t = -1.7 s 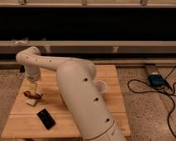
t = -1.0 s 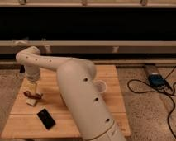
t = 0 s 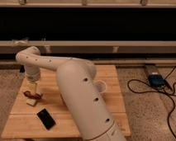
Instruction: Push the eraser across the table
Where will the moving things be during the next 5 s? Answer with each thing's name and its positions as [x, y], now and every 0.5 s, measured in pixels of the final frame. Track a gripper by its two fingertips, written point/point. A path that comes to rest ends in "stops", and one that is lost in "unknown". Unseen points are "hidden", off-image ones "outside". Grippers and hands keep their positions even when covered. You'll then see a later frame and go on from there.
robot's right gripper: [39, 83]/[34, 96] [39, 83]/[34, 96] [40, 83]/[35, 97] [36, 89]/[31, 106] [31, 103]/[24, 124] [36, 118]/outside [39, 132]/outside outside outside [50, 139]/[49, 139] [50, 138]/[49, 139]

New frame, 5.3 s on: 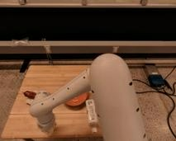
black rectangular eraser: [46, 119] [45, 118] [42, 116] [39, 112] [37, 109] [37, 109] [37, 109] [37, 109] [38, 108] [39, 106] [40, 104]
robot's right gripper: [50, 136]/[49, 137] [51, 131]/[50, 132] [50, 126]/[49, 127] [46, 121]/[45, 122] [44, 117]/[43, 118] [38, 116]/[37, 117] [32, 117]/[31, 118] [30, 117]/[29, 118] [31, 116]/[31, 117] [35, 115]/[35, 116] [40, 112]/[40, 113]

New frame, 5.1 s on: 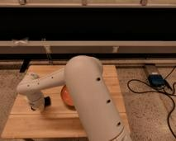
black rectangular eraser: [41, 103] [42, 101] [42, 100] [43, 99] [43, 99] [43, 99] [43, 99] [43, 99] [43, 99] [43, 99] [43, 97]
robot's right gripper: [41, 111]/[40, 112] [45, 108]/[45, 109] [48, 103]/[47, 105] [50, 99]/[49, 100] [48, 97]/[48, 98] [42, 102]/[41, 103] [33, 108]/[33, 109] [28, 113]/[28, 115] [30, 116]/[30, 117] [35, 114]/[34, 115] [39, 111]/[38, 112]

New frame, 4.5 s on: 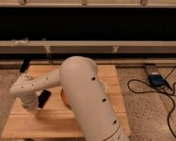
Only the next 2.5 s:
black rectangular eraser: [43, 99] [43, 97] [44, 95] [44, 92] [44, 90] [43, 87]
robot's right gripper: [35, 114]/[34, 115] [39, 111]/[38, 112] [41, 107]/[41, 108] [44, 103]/[44, 104] [45, 101]/[45, 102] [46, 99]/[45, 100]

